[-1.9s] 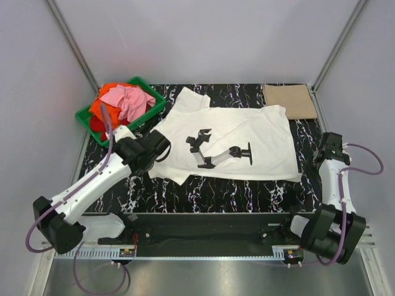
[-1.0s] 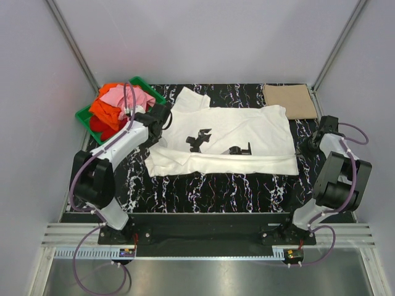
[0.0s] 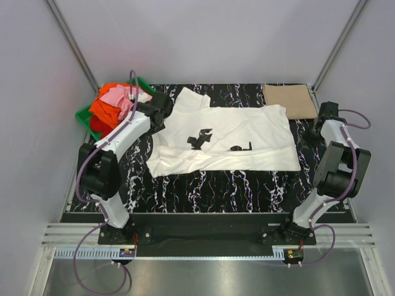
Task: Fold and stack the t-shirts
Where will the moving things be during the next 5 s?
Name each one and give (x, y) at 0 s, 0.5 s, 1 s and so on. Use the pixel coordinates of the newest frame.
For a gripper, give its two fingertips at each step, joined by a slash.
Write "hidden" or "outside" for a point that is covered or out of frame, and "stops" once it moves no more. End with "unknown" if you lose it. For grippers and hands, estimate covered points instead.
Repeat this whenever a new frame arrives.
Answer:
white t-shirt with black print: (222, 136) (223, 136) (228, 138) (232, 141) (229, 142) (224, 142) stops
robot's left gripper: (142, 135)/(153, 130) (164, 156)/(176, 154) (152, 165)/(163, 160) (153, 170)/(162, 165) (157, 172)/(157, 172) (137, 173)/(147, 168) (135, 150)/(143, 143) (138, 156)/(146, 149) (137, 156)/(145, 148) (135, 157)/(143, 149) (139, 163)/(147, 157)
robot's right gripper: (299, 143)/(302, 146) (288, 159)/(288, 159) (300, 169)/(300, 169) (303, 165)/(303, 165) (272, 153)/(273, 154) (210, 159)/(215, 158) (178, 161)/(182, 156) (180, 159)/(182, 156) (183, 150)/(183, 150) (193, 137)/(193, 137) (198, 134)/(198, 134)

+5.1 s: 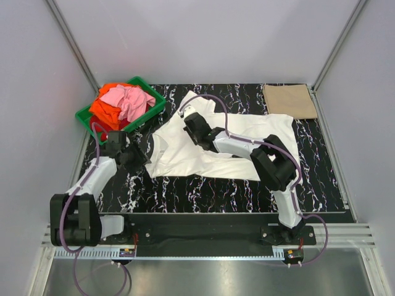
robot's left gripper: (142, 167)/(150, 162) (151, 173)/(159, 169) (148, 175)/(157, 170) (151, 169)/(157, 166) (147, 155)/(153, 152) (161, 167)/(167, 164) (156, 168)/(162, 165) (149, 166)/(156, 163) (143, 163)/(150, 160) (137, 159)/(145, 156) (159, 145)/(168, 142)
robot's right gripper: (198, 135)/(198, 135) (203, 140)/(203, 140) (208, 136)/(208, 136) (209, 138)/(209, 138) (208, 139)/(209, 139) (192, 130)/(196, 128) (192, 131)/(196, 129) (192, 129)/(192, 129) (189, 121)/(189, 121) (189, 119)/(193, 117) (246, 126)/(246, 126)

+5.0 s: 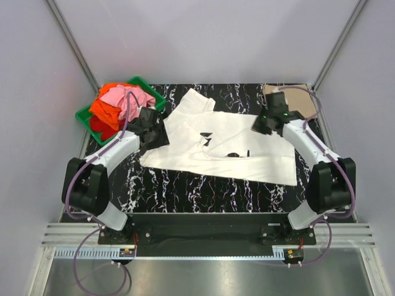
robot's left gripper: (159, 146)/(168, 143) (153, 161)/(162, 158) (152, 175)/(160, 172) (156, 146)/(167, 143) (174, 134)/(182, 134) (179, 133)/(186, 134) (184, 134)/(184, 134) (182, 133)/(185, 134) (182, 133)/(185, 134) (184, 134)/(184, 134) (185, 134)/(188, 135)
robot's right gripper: (251, 130)/(251, 130) (273, 172)/(273, 172) (279, 172)/(279, 172) (271, 152)/(275, 156) (210, 135)/(217, 137) (206, 143)/(211, 144) (208, 147)/(212, 148) stops

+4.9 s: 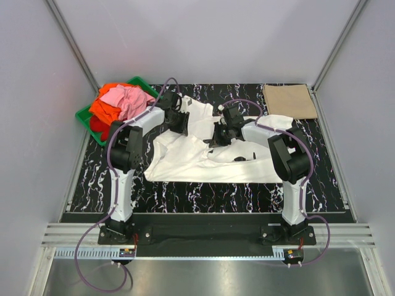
robot's left gripper: (184, 134)/(187, 135) (185, 134)/(189, 135) (178, 130)/(184, 132) (182, 127)/(185, 128) (184, 126)/(188, 127) (185, 130)/(188, 131) (186, 131)/(187, 131) (187, 131)/(187, 131) (186, 125)/(186, 125) (185, 118)/(185, 118) (184, 117)/(185, 118)
robot's right gripper: (210, 147)/(210, 147) (210, 146)/(210, 146) (210, 146)/(210, 146) (210, 146)/(210, 146) (210, 146)/(210, 146) (210, 145)/(210, 145) (210, 145)/(210, 145) (210, 145)/(210, 145) (210, 144)/(210, 144) (215, 139)/(215, 139) (217, 132)/(217, 132)

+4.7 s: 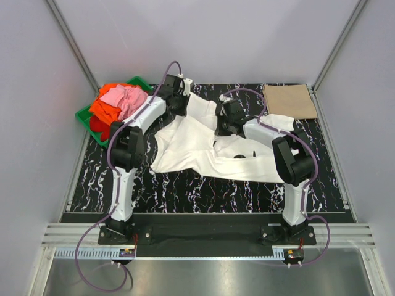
white t-shirt with black print: (226, 142) (226, 142) (226, 142) (228, 143) (230, 143) (230, 144) (230, 145) (230, 152) stops
robot's left gripper: (185, 115)/(185, 115) (178, 117)/(184, 119) (174, 147)/(181, 148) (160, 163)/(167, 164) (153, 167)/(161, 167) (172, 144)/(180, 145) (169, 167)/(178, 167) (169, 176)/(177, 174) (170, 140)/(182, 139) (177, 109)/(187, 111) (174, 111)/(184, 113)
robot's right gripper: (217, 134)/(217, 134) (220, 133)/(222, 133) (261, 152)/(261, 152) (286, 169)/(286, 169) (296, 172)/(296, 172) (299, 153)/(299, 153) (294, 170)/(294, 170) (300, 178)/(300, 178) (307, 146)/(309, 149) (300, 130)/(303, 132) (297, 123)/(301, 126)

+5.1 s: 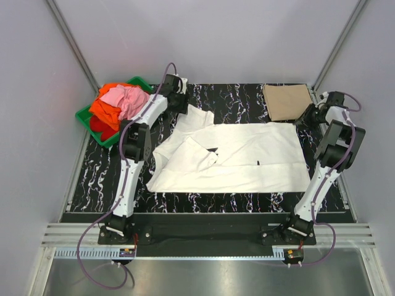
robot's left gripper: (177, 112)/(186, 113) (181, 111)/(182, 112) (177, 107)/(181, 108) (178, 112)/(182, 112) (184, 112)/(184, 112) (182, 96)/(182, 96) (177, 103)/(177, 103) (171, 108)/(171, 108) (167, 121)/(167, 121) (168, 138)/(168, 138) (170, 149)/(170, 149)
robot's right gripper: (294, 124)/(297, 127) (293, 125)/(293, 125) (293, 124)/(293, 124) (293, 122)/(293, 122) (293, 122)/(293, 122) (295, 122)/(295, 122) (297, 120)/(297, 120) (299, 121)/(299, 121) (301, 130)/(301, 130) (303, 142)/(303, 142) (302, 147)/(305, 152)

